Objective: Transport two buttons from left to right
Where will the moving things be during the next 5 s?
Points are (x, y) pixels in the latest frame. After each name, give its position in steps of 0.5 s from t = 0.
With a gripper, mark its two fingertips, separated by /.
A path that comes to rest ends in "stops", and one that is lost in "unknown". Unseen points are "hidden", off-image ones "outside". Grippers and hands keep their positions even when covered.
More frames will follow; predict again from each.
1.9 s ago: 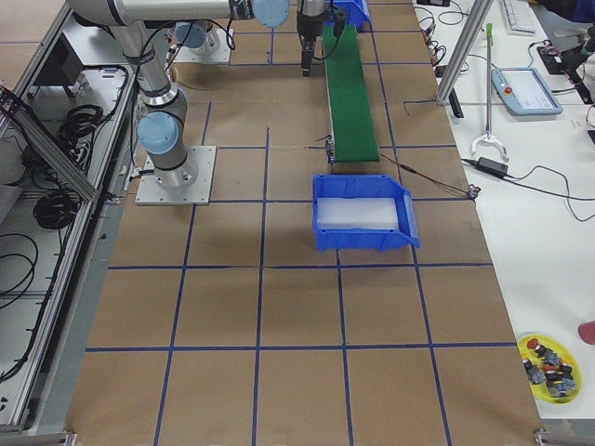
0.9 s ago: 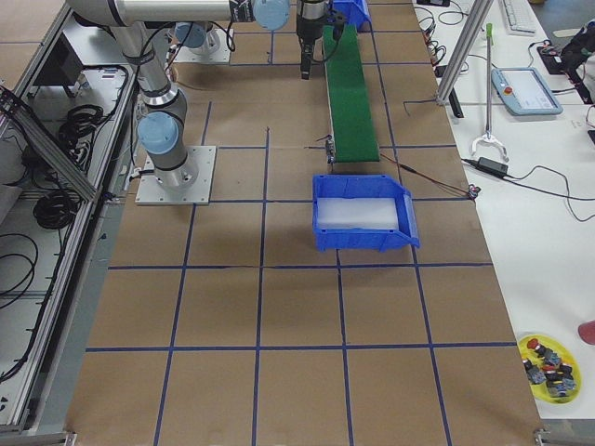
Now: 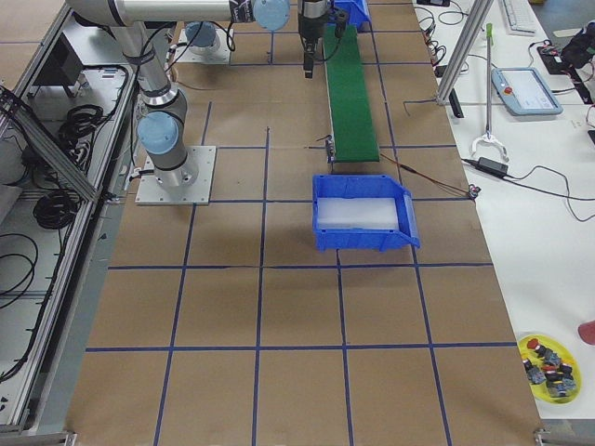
robot's left gripper: outside outside outside outside outside/(325, 8) (320, 3)/(322, 12) (318, 7)/(320, 16) (318, 11)/(319, 16) (322, 2)/(322, 6) outside outside

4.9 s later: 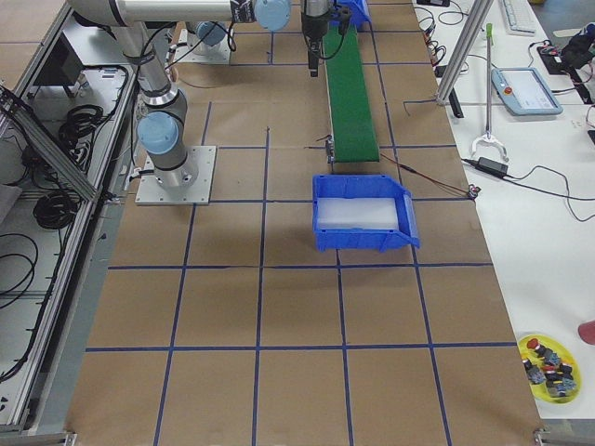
yellow-capped push button: hidden hidden hidden hidden hidden (338, 37) (339, 39) (339, 42) (340, 45) (341, 48) (342, 52)
robot's left gripper: outside outside (346, 13)/(348, 18) (339, 27)/(341, 31) (336, 33)/(338, 38) (339, 27)/(343, 36) outside/(348, 10) outside outside outside outside

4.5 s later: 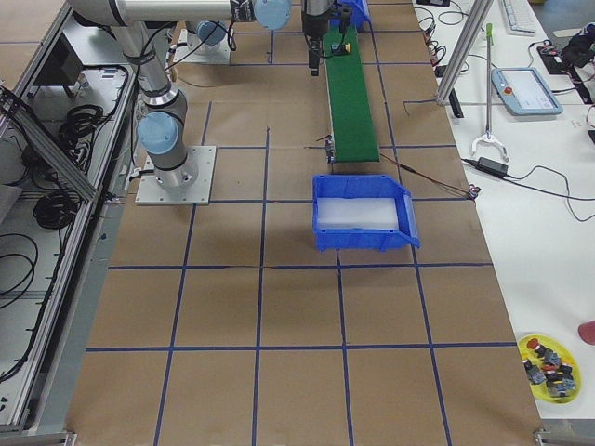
yellow-capped push button: (341, 48) (342, 52) (342, 55) (342, 59) (343, 62) (343, 65) (343, 68) (344, 71) (344, 74) (345, 77) (345, 80)
robot's left gripper: outside outside outside/(335, 5) (336, 5)/(337, 14) (338, 9)/(339, 16) (340, 7)/(341, 11) outside outside outside outside (335, 10)/(334, 14)

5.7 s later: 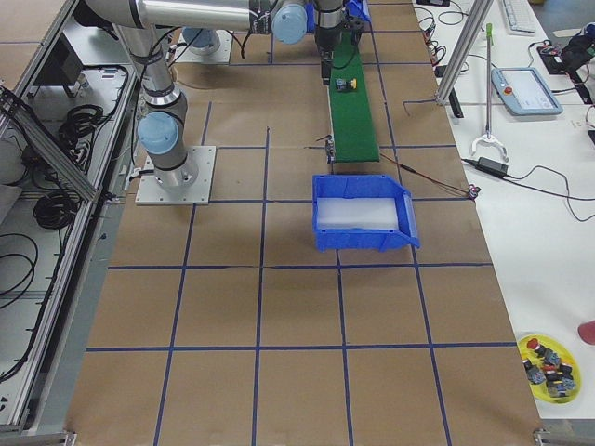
yellow-capped push button: (346, 85) (346, 88) (347, 91) (347, 95) (348, 98) (349, 101) (349, 104) (349, 107) (350, 110) (351, 114) (351, 117)
robot's left gripper: (338, 27)/(337, 32) (340, 28)/(339, 33) (342, 22)/(341, 31) (346, 2)/(344, 13) outside outside/(327, 3) stops
robot's right gripper: (329, 66)/(327, 84) (336, 67)/(334, 86) (341, 66)/(339, 85) (345, 68)/(344, 87) (351, 77)/(349, 95) (355, 85)/(354, 103) (359, 93)/(359, 111) (359, 96)/(359, 114) (359, 98)/(359, 116) stops

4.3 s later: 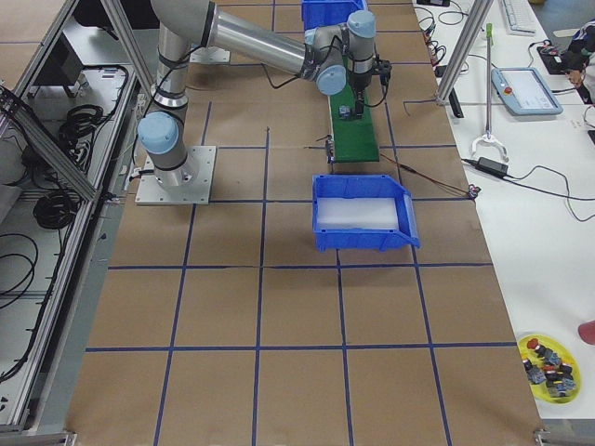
yellow-capped push button: (351, 112) (351, 116) (351, 119) (351, 123) (359, 125) (366, 127) (374, 130) (369, 162) (364, 190) (352, 204) (341, 216)
robot's right gripper: (358, 100)/(358, 118) (358, 102)/(358, 119) (356, 109)/(356, 126) (355, 114)/(355, 131) (350, 121)/(350, 132) (359, 117)/(360, 125) (371, 128)/(372, 138) (369, 163)/(371, 174) (360, 190)/(362, 202) (346, 208)/(348, 219) (340, 213)/(342, 224)

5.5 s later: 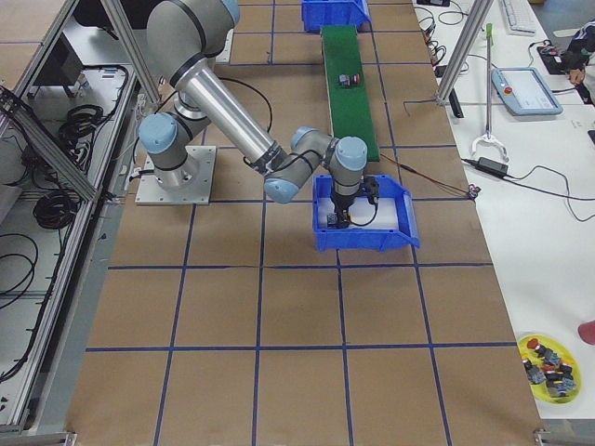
red-capped push button: (350, 81) (350, 84) hidden hidden hidden (352, 98) (353, 101) (354, 105) (354, 109) (355, 113) (355, 117)
robot's right gripper: (338, 214)/(340, 227) (340, 206)/(344, 229) (358, 182)/(363, 204) (364, 133)/(366, 155) (355, 93)/(356, 112) (351, 82)/(352, 101) (350, 83)/(352, 101) (350, 83)/(352, 102) (350, 86)/(352, 104) (351, 93)/(352, 111) (351, 101)/(353, 119)

